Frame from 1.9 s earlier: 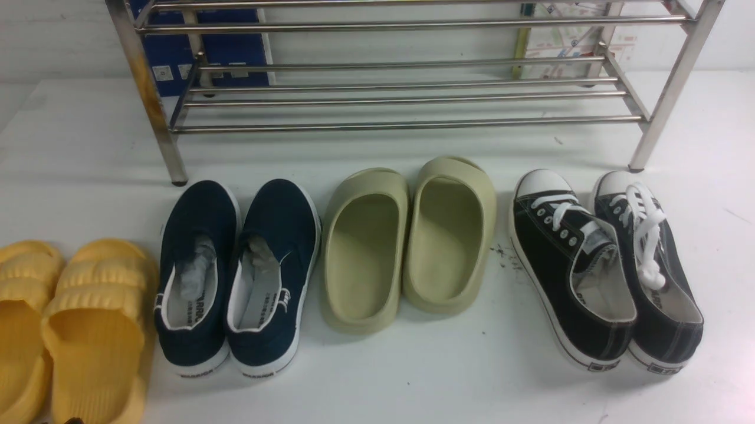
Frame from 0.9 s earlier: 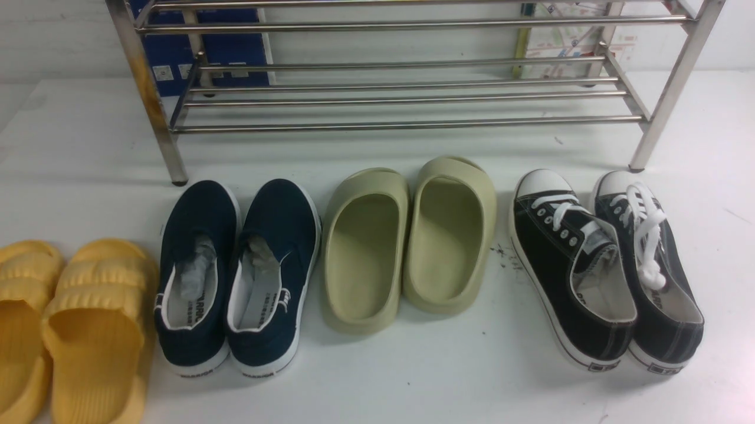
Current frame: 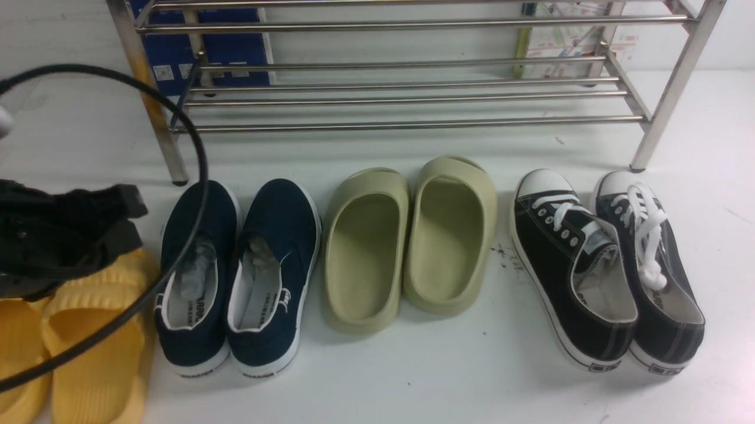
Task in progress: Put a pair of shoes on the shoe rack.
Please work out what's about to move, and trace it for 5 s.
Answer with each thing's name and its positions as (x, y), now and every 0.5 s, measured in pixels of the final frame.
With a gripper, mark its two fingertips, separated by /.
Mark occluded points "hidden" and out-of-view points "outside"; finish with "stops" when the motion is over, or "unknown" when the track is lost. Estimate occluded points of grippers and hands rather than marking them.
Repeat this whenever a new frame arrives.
navy slip-on shoe: (197, 278) (197, 278) (197, 278) (197, 278) (193, 276) (184, 272) (174, 267) (203, 210) (230, 153) (244, 112) (238, 92)
robot's left gripper: (103, 246)/(131, 232) (163, 266)/(199, 255) (177, 265)/(221, 256) (192, 274)/(233, 266) (193, 296)/(227, 290) (209, 320)/(224, 317) (201, 300)/(202, 299) (225, 234)/(227, 234) (258, 173)/(259, 173) (263, 133)/(264, 133) (246, 115)/(246, 115)

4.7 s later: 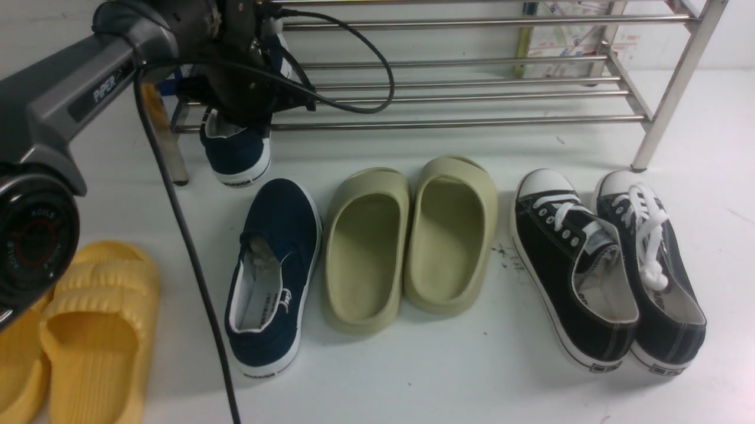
navy slip-on shoe: (244, 102) (234, 85) (243, 99) (243, 99) (243, 99) (243, 98) (244, 95) stops
robot's left gripper: (261, 127)/(262, 127) (251, 106)/(252, 106) (243, 110)/(262, 110) (212, 92)/(248, 91) (219, 121)/(219, 121) (223, 124)/(223, 124) (229, 109)/(229, 109) (218, 99)/(218, 99) (205, 109)/(221, 104) (137, 189)/(174, 186) (208, 290)/(235, 284)

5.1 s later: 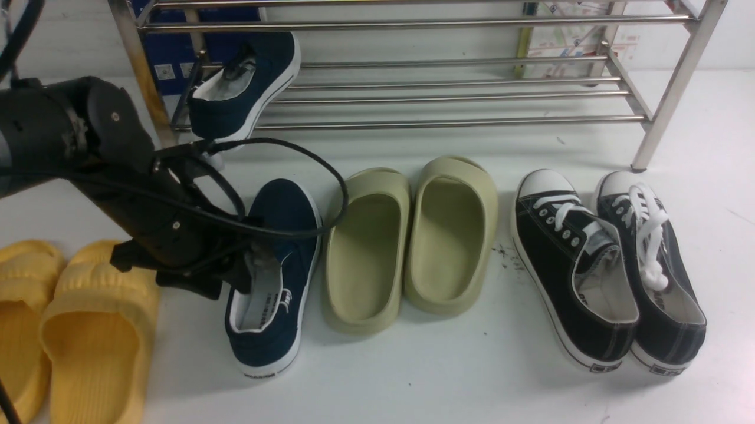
navy slip-on shoe: (272, 278) (269, 279) (271, 279) (274, 277) (289, 240) (320, 153) (323, 107) (320, 94) (313, 86) stops
olive green slipper: (366, 250) (368, 251) (368, 251) (368, 251) (369, 250) (371, 247) (373, 239) stops
robot's left gripper: (222, 292)/(249, 287) (223, 298)/(252, 293) (219, 280)/(248, 277) (224, 336)/(250, 333) (259, 270)/(261, 270) (289, 184)/(291, 184) (299, 153)/(301, 153) (293, 146)/(294, 145) (290, 132)/(292, 131) (281, 130)/(292, 127) (275, 119)/(300, 110)

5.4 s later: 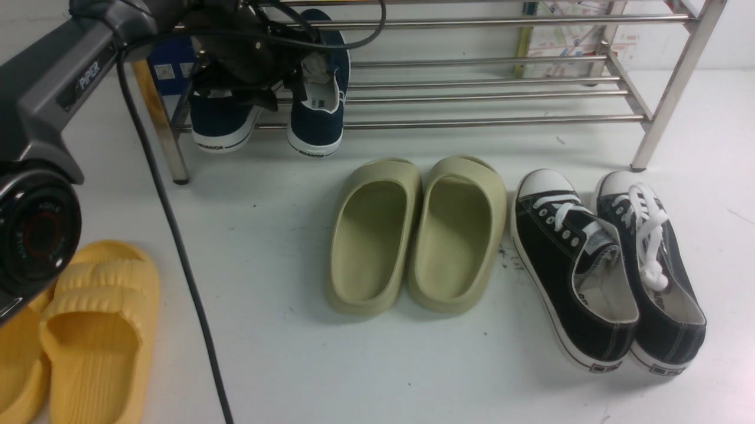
robot's left gripper: (277, 106)/(303, 96) (266, 84)/(295, 76) (306, 92)/(328, 85) (295, 109)/(323, 100) (302, 116)/(302, 116) (288, 119)/(289, 119) (281, 117)/(290, 114) (267, 99)/(299, 90) (288, 107)/(289, 107) (296, 114)/(296, 114) (294, 107)/(294, 107)

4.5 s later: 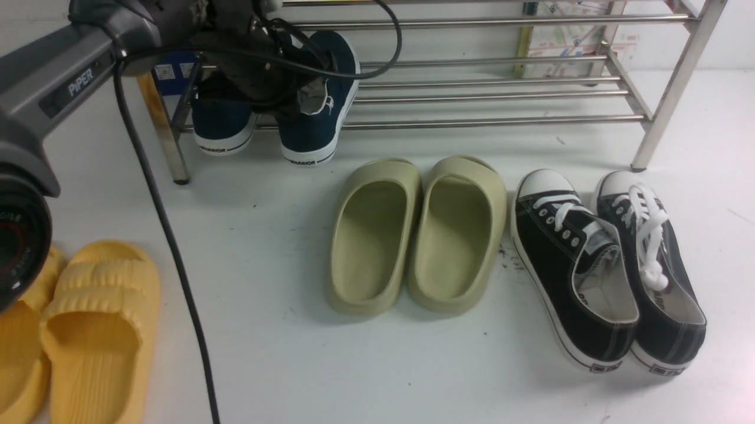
robot's left gripper: (296, 114)/(296, 114) (294, 107)/(294, 107) (295, 133)/(295, 133) (301, 128)/(301, 128) (286, 126)/(304, 122) (220, 57)/(235, 54) (94, 212)/(94, 212) (83, 275)/(84, 275) (84, 274)/(84, 274) (84, 244)/(84, 244) (52, 354)/(52, 354)

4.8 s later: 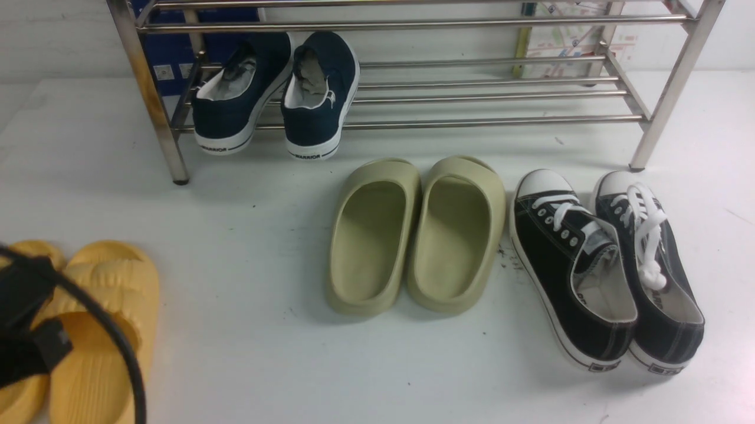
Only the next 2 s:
robot's left gripper: (40, 266)/(40, 266) outside outside stops

